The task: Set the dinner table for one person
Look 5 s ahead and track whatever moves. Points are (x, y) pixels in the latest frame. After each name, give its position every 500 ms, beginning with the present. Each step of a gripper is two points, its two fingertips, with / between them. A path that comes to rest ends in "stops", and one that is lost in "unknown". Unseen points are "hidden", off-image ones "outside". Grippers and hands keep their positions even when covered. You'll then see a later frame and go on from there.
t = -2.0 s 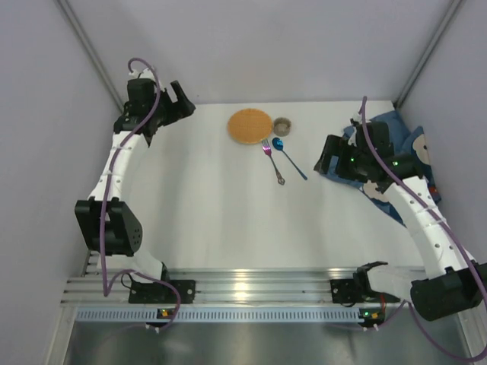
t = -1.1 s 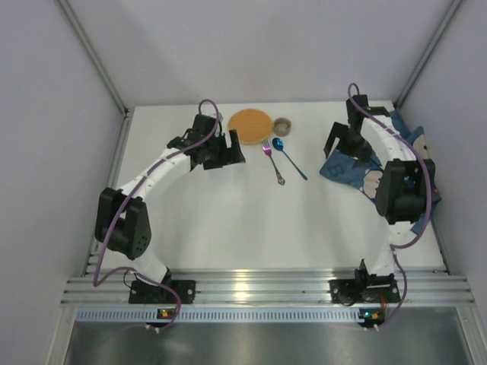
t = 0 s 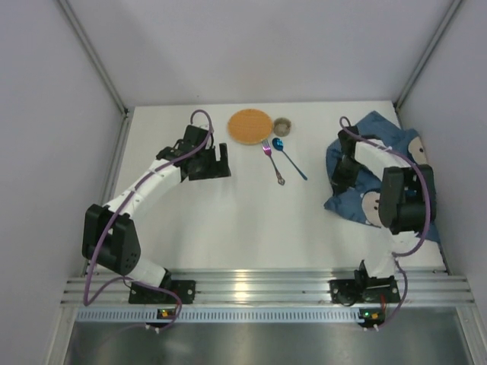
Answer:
blue cartoon placemat: (385, 178) (320, 201) (291, 199) (291, 199) (291, 199) (289, 199) (283, 204) (273, 215) stops
robot's left gripper: (206, 177)/(229, 174) (202, 176)/(225, 173) (201, 183)/(225, 179) (230, 228)/(254, 228) (251, 228)/(255, 228) (251, 227)/(252, 227) (224, 216)/(224, 216) (199, 214)/(202, 215) (190, 197)/(214, 200) (206, 197)/(228, 197) (209, 196)/(229, 195)
robot's right gripper: (334, 194)/(335, 194) (266, 168)/(270, 170) (254, 143)/(267, 159) (330, 172)/(347, 190) (337, 186)/(358, 201) (346, 200)/(356, 205) (352, 215)/(352, 215) (350, 230)/(352, 231) (342, 206)/(367, 222) (287, 142)/(308, 148) (278, 145)/(297, 146)

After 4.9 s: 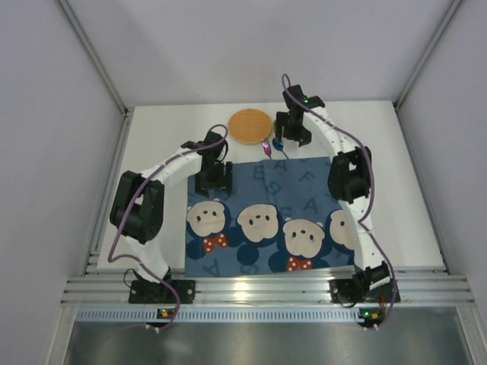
metallic blue spoon: (288, 157) (288, 157) (287, 157) (284, 158) (291, 141) (344, 125) (329, 201) (316, 201) (316, 211) stops
robot's left gripper: (209, 196)/(229, 195) (204, 197)/(223, 194) (201, 195)/(220, 192) (200, 195)/(219, 193) (199, 194)/(218, 191) (207, 175)/(226, 172) (214, 191)/(233, 190) (209, 197)/(229, 196) (208, 194)/(228, 193) stops
robot's right gripper: (279, 145)/(298, 146) (277, 156)/(291, 155) (282, 153)/(287, 153) (284, 152)/(284, 152) (294, 126)/(294, 126) (354, 101)/(355, 101) (332, 186)/(332, 186) (315, 189)/(316, 189) (311, 204)/(321, 203) (327, 180)/(328, 180) (327, 189)/(327, 189)

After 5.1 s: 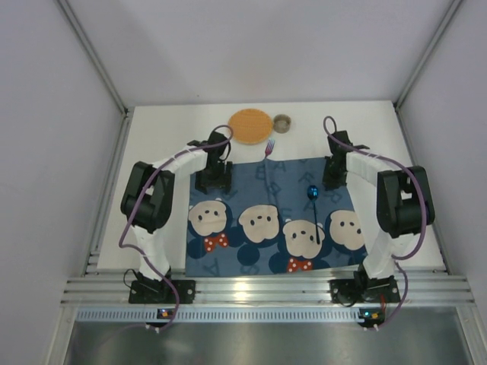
iridescent purple fork: (265, 161) (265, 161) (265, 161) (265, 161) (265, 161) (265, 161) (264, 161) (261, 160) (265, 122) (218, 159) (213, 205)
robot's left gripper: (206, 192)/(226, 193) (204, 193)/(224, 193) (199, 188)/(219, 189) (234, 140)/(253, 141) (256, 155)/(273, 156) (255, 154)/(268, 158) (263, 156)/(264, 157) (263, 153)/(263, 153) (267, 99)/(267, 99) (218, 141)/(218, 141) (212, 209)/(212, 209)
robot's right gripper: (327, 189)/(327, 189) (332, 191)/(332, 191) (337, 197)/(337, 197) (326, 185)/(351, 192) (332, 203)/(359, 209) (335, 205)/(362, 211) (335, 208)/(361, 212) (334, 208)/(359, 212) (331, 208)/(356, 211) (326, 207)/(350, 210) (323, 204)/(347, 208)

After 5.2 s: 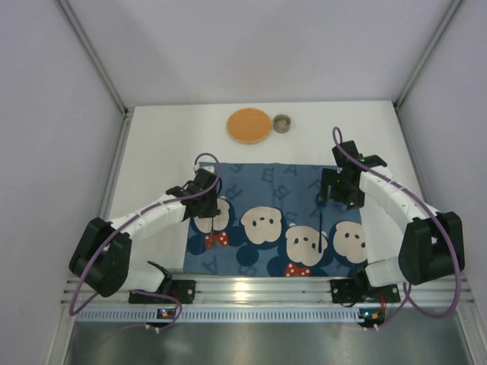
blue cartoon placemat: (275, 221) (275, 221) (275, 218) (274, 214) (275, 210) stops
round orange woven plate: (249, 125) (249, 125) (249, 125) (249, 125) (249, 125) (249, 125) (249, 125) (251, 125) (252, 125) (255, 141) (263, 171)
iridescent purple fork: (212, 226) (215, 223) (215, 222) (214, 219) (216, 215) stops
metallic blue spoon: (320, 220) (320, 220) (320, 215) (318, 211) (320, 207) stops
robot's left gripper: (213, 213)/(213, 213) (204, 197)/(229, 197) (201, 178)/(221, 176) (192, 168)/(210, 164) (181, 160)/(199, 155) (205, 133)/(217, 122) (230, 135)/(239, 125) (236, 133)/(237, 131) (236, 132)/(237, 131) (235, 124)/(235, 123) (243, 169)/(244, 169)
robot's right gripper: (323, 204)/(347, 208) (331, 187)/(350, 192) (335, 186)/(336, 186) (332, 178)/(332, 178) (330, 174)/(331, 174) (325, 172)/(344, 180) (332, 189)/(351, 198) (339, 194)/(358, 203) (340, 197)/(359, 206) (340, 197)/(359, 205) (337, 202)/(355, 210)

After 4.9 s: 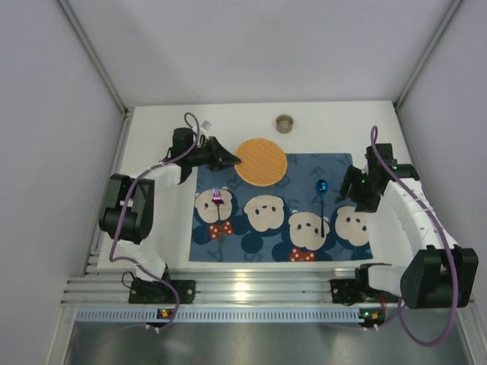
round orange woven plate: (260, 162) (265, 184) (267, 199) (269, 214) stops
small beige cup: (285, 123) (285, 123) (285, 123) (285, 123) (285, 123) (285, 123) (285, 123) (286, 123) (308, 122) (325, 150) (327, 164)
robot's left gripper: (240, 162)/(241, 161) (250, 210)/(251, 209) (245, 210)/(250, 208) (231, 199)/(244, 196) (219, 191)/(242, 190) (207, 190)/(231, 190) (197, 190)/(221, 186) (205, 180)/(227, 177) (205, 180)/(227, 177) stops
robot's right gripper: (337, 201)/(355, 209) (333, 209)/(351, 217) (330, 213)/(348, 220) (324, 182)/(342, 190) (289, 113)/(309, 124) (279, 126)/(296, 137) (283, 123)/(295, 133) (290, 129)/(290, 130) (316, 125)/(317, 125) (334, 162)/(335, 162) (336, 174)/(336, 174)

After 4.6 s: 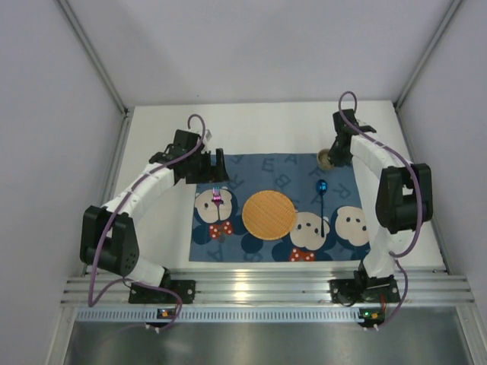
robot's left gripper: (206, 181)/(228, 179) (205, 182)/(228, 181) (205, 182)/(228, 181) (203, 183)/(226, 181) (184, 176)/(210, 174) (169, 192)/(195, 191) (159, 192)/(185, 191) (157, 185)/(181, 182) (161, 181)/(185, 179) stops
robot's right gripper: (334, 164)/(335, 164) (335, 174)/(336, 174) (331, 171)/(343, 176) (335, 126)/(355, 133) (324, 141)/(353, 143) (330, 177)/(357, 175) (346, 198)/(374, 194) (340, 193)/(368, 191) (324, 189)/(349, 188) (301, 204)/(328, 194) (282, 229)/(313, 218)

